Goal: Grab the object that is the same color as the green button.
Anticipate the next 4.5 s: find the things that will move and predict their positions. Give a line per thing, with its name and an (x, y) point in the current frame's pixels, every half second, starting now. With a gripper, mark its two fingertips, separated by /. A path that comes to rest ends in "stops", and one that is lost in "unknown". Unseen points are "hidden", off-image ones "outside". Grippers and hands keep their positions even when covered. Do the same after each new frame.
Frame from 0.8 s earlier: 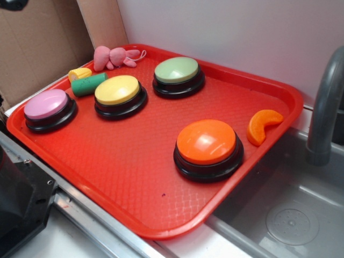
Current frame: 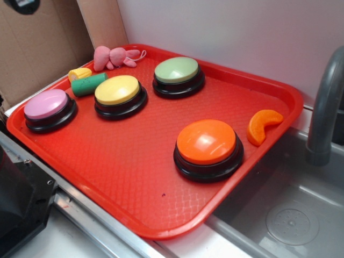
green cylinder: (89, 84) (89, 84) (89, 84) (89, 84) (89, 84) (89, 85) (87, 84) (84, 75) (73, 34) (61, 9)
robot's right gripper: (19, 2)/(37, 13) (48, 9)/(54, 24) (74, 30)/(70, 49) (92, 48)/(84, 68) (98, 65)/(92, 84) (105, 73)/(102, 92) (108, 79)/(105, 94) (105, 79)/(101, 91) (90, 34)/(96, 43) (80, 12)/(95, 18)

